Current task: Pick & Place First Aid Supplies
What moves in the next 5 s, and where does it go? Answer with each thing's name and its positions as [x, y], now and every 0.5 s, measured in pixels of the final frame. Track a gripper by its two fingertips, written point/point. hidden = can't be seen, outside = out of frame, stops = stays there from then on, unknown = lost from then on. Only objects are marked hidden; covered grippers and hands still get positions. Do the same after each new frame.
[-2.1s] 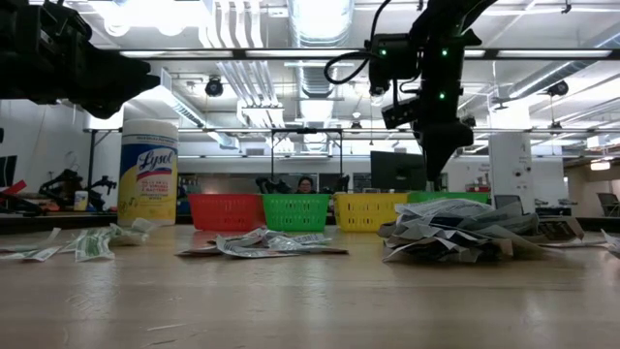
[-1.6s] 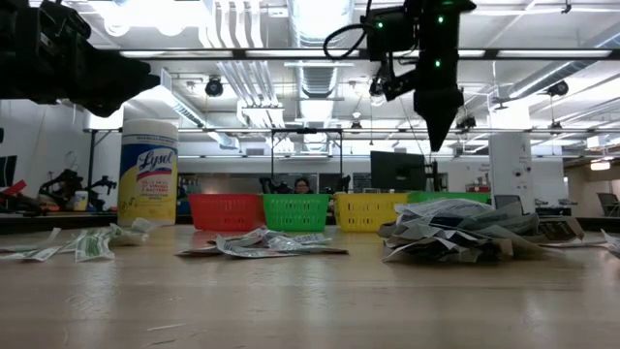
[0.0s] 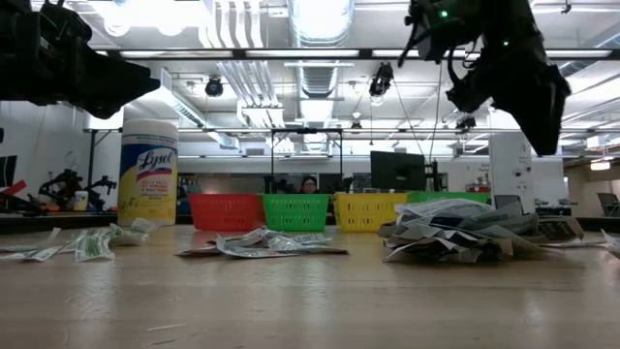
robot's right gripper: [545, 154]/[552, 154] [556, 191]/[576, 190] [537, 213]/[559, 209] [546, 235]/[571, 228] [567, 239]/[590, 231] [585, 250]/[606, 244] [586, 252]/[600, 248] [587, 251]/[590, 250] [564, 208]/[564, 208] [471, 105]/[471, 105] outside

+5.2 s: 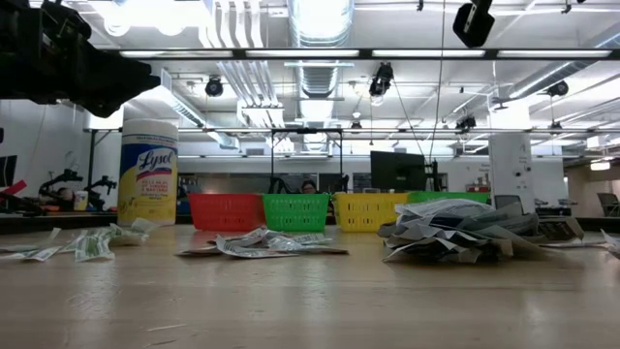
small printed sachet: hidden [417, 93] [425, 127] [425, 161] [418, 181] [422, 192] hidden hidden hidden hidden hidden
robot's right gripper: outside [423, 91]/[423, 91] [437, 156]/[437, 156] [435, 160]/[435, 160] [438, 184]/[438, 184] [442, 197]/[442, 197] [443, 199]/[446, 198] [441, 178]/[449, 178] [463, 113]/[471, 116] [517, 127]/[532, 130] [545, 214]/[564, 213]

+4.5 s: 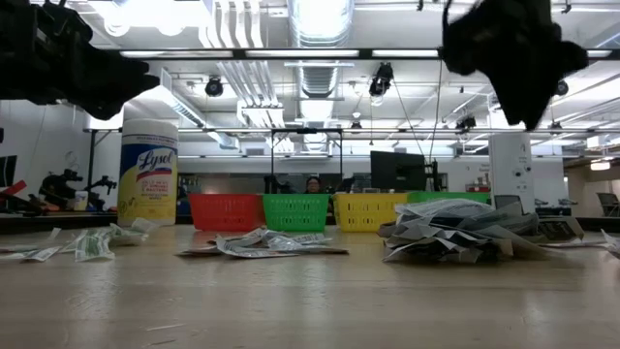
flat white packet: [573, 242] [573, 242] [573, 242] [573, 242] [571, 240] [565, 224] [519, 142] [473, 61] [446, 12] hidden [424, 101]
robot's right gripper: [517, 127]/[532, 130] [545, 214]/[564, 213] [526, 224]/[546, 224] [534, 232]/[554, 232] [553, 250]/[569, 249] [555, 247]/[558, 247] [520, 214]/[520, 214] [467, 124]/[467, 124] outside outside [412, 122]/[412, 122]

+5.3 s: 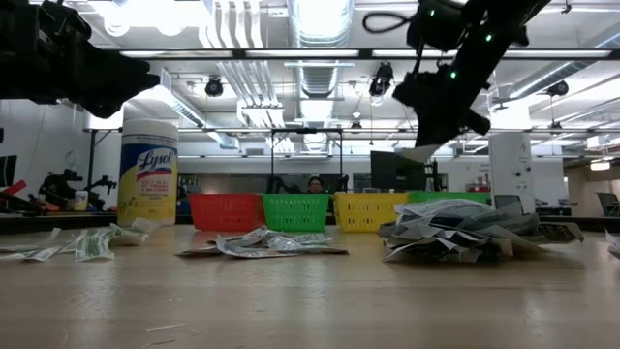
flat white packet: [418, 153] [432, 177] hidden hidden hidden hidden hidden hidden hidden hidden hidden
robot's right gripper: [415, 159]/[415, 159] [434, 184]/[434, 184] [438, 204]/[438, 204] [436, 203]/[440, 203] [439, 167]/[447, 169] [485, 91]/[487, 97] [563, 98]/[562, 105] [602, 158]/[602, 161] outside outside outside

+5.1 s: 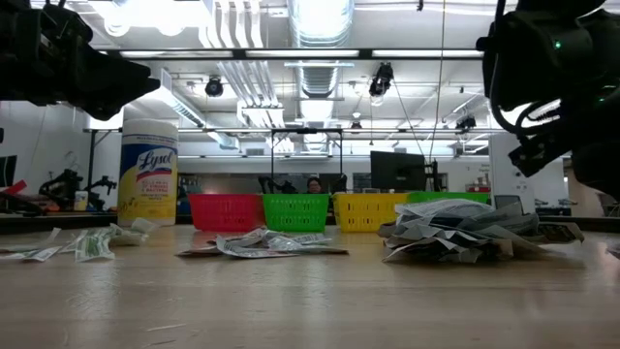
curved white packet: [616, 247] [616, 247] [609, 243] [603, 244] [593, 245] [592, 243] [588, 213] [595, 175] [519, 120] [438, 40] hidden
blue-printed white packet: [617, 250] [617, 250] [617, 250] [617, 248] [613, 243] [610, 241] [604, 228] [597, 230] [600, 244] stops
robot's right gripper: outside outside outside [604, 242]/[607, 236] [595, 258]/[603, 254] [606, 257]/[608, 256] [568, 223]/[568, 223] [584, 173]/[584, 173] [501, 123]/[501, 123] [415, 38]/[415, 39] outside

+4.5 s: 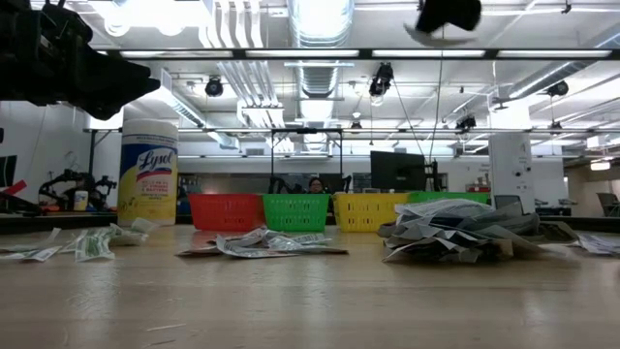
curved white packet: [438, 40] hidden [399, 89] [406, 116] [415, 150] [424, 184] [425, 192] [424, 193] hidden hidden hidden
robot's right gripper: [415, 38]/[415, 39] outside [395, 72]/[395, 72] [404, 130]/[404, 130] [434, 172]/[434, 172] [433, 190]/[433, 190] [431, 194]/[431, 194] [423, 193]/[432, 194] [426, 178]/[437, 180] [476, 168]/[485, 170] [512, 184]/[526, 184]

